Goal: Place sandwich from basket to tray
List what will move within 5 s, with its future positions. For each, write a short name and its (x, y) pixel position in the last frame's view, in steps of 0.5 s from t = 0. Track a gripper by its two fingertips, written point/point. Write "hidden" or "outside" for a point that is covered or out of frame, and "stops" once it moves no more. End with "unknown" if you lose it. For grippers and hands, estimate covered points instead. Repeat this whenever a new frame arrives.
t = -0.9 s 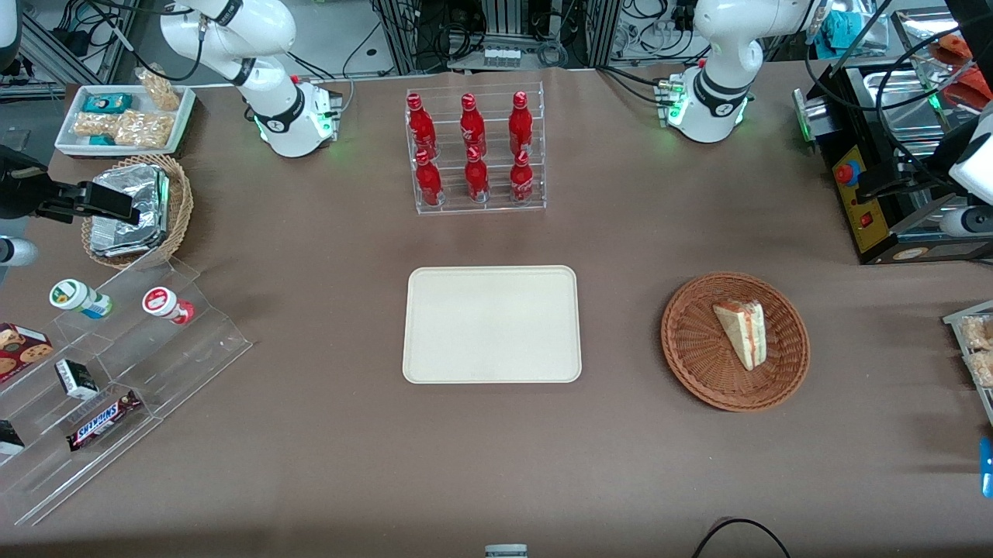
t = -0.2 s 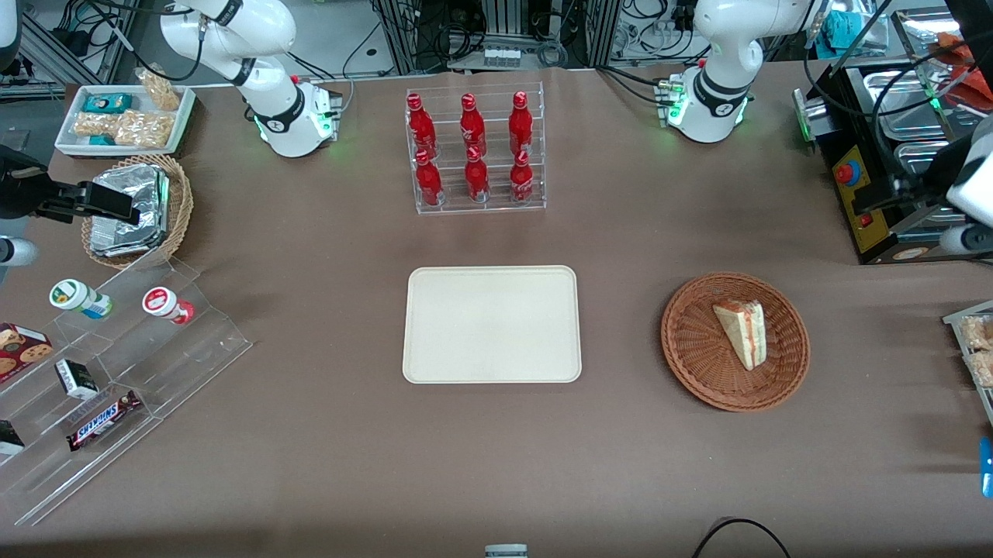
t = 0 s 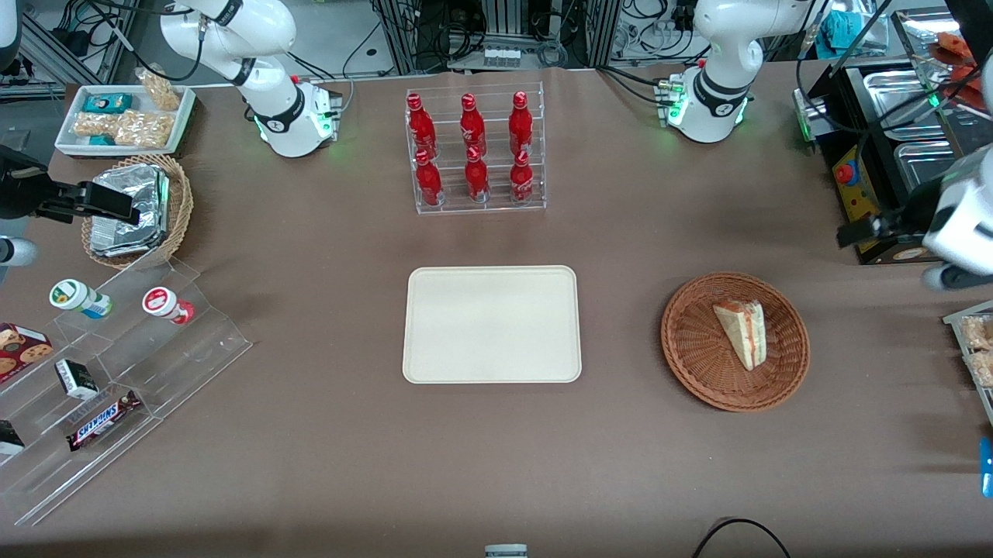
wedge sandwich: (743, 330) (743, 330) (743, 330) (743, 330) (743, 330) (743, 330) (743, 330) (746, 322) (731, 319) (654, 312) (579, 303)
gripper: (843, 239)/(904, 226) (803, 287)/(853, 271) (786, 295)/(834, 277) (772, 306)/(818, 290) (743, 328)/(784, 311) (733, 330)/(771, 313) (731, 324)/(765, 304) (739, 310)/(751, 303) (731, 305)/(741, 301) (652, 291)/(659, 290) (577, 274)/(584, 273)

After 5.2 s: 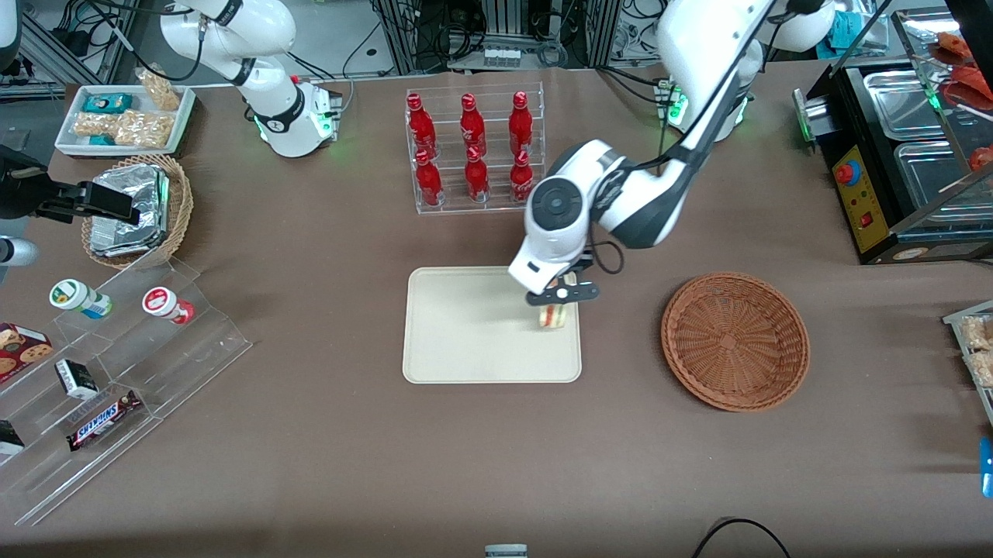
wedge sandwich: (552, 299) (534, 300) (515, 300) (496, 301) (493, 301) (497, 305) (500, 305) stops
gripper: (554, 275)/(561, 275) (516, 276)/(523, 275) (502, 287)/(508, 285) (493, 284)/(500, 282) (488, 283)/(495, 281) (495, 288)/(502, 287) (491, 291)/(512, 287) (484, 299)/(524, 290) (572, 306)/(620, 293) (780, 253)/(837, 239) (850, 219)/(910, 204)

